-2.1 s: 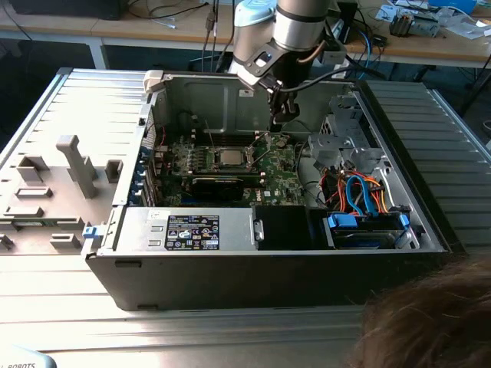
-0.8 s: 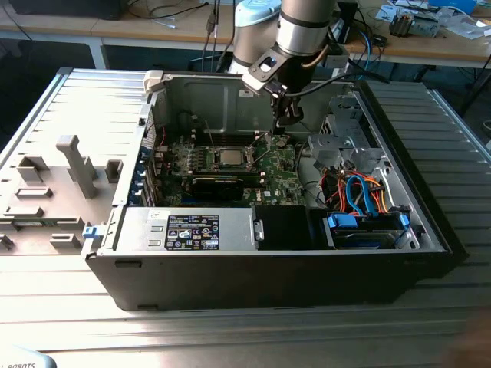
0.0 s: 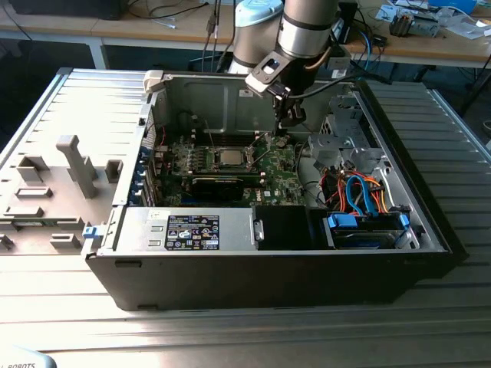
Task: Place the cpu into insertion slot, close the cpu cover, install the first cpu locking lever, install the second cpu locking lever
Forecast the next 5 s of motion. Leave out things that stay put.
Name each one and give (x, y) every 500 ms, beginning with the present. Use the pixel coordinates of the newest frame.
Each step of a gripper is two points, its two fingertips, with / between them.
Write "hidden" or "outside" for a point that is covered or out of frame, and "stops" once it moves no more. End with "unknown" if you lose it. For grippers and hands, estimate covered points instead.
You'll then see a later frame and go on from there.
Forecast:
metal CPU socket cover: (259, 149) (259, 149) (259, 149) (259, 149) (258, 148) (257, 147) (256, 147) (254, 146) (252, 146) (251, 146) (246, 148)
gripper: (279, 135)/(279, 135) (280, 138)/(280, 138) (279, 140)/(279, 140) (277, 140)/(277, 140) (276, 140)/(276, 140) (274, 140)/(274, 140) (271, 140)/(270, 140) (269, 140)/(268, 140) (266, 141)/(266, 140) (263, 141)/(263, 140) (261, 141)/(260, 140)

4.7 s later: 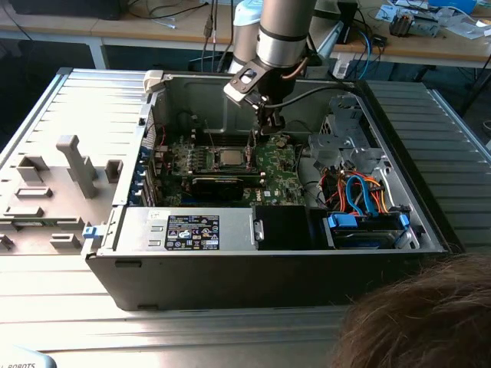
metal CPU socket cover: (250, 146) (244, 150) (237, 154) (232, 157) stops
gripper: (262, 141)/(262, 140) (259, 141)/(259, 141) (257, 141)/(257, 141) (256, 141)/(256, 141) (256, 141)/(256, 141) (256, 141)/(256, 141) (253, 141)/(253, 141) (250, 142)/(250, 141) (249, 142)/(249, 142) (244, 143)/(244, 142) (240, 146)/(240, 146)

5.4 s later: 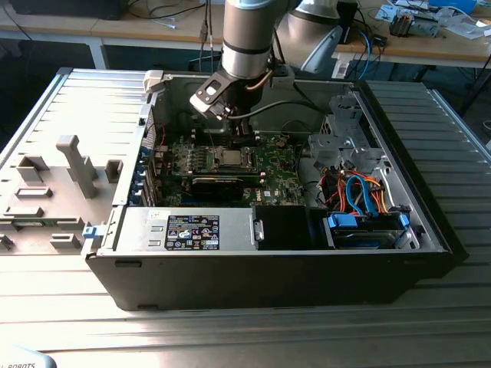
gripper: (235, 148)/(235, 148) (231, 151)/(231, 151) (227, 151)/(227, 151) (224, 151)/(224, 151) (221, 152)/(221, 152) (220, 152)/(220, 152) (218, 153)/(218, 153) (219, 153)/(219, 153) (223, 155)/(223, 154) stops

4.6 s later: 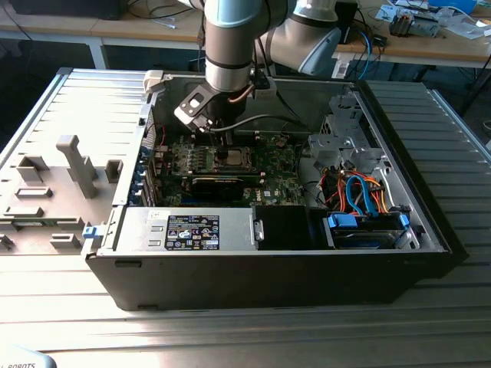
gripper: (223, 156)/(223, 156) (223, 157)/(223, 157) (227, 157)/(227, 157) (229, 153)/(229, 153) (231, 152)/(231, 152) (233, 150)/(233, 150) (234, 143)/(234, 143) (234, 137)/(234, 137) stops

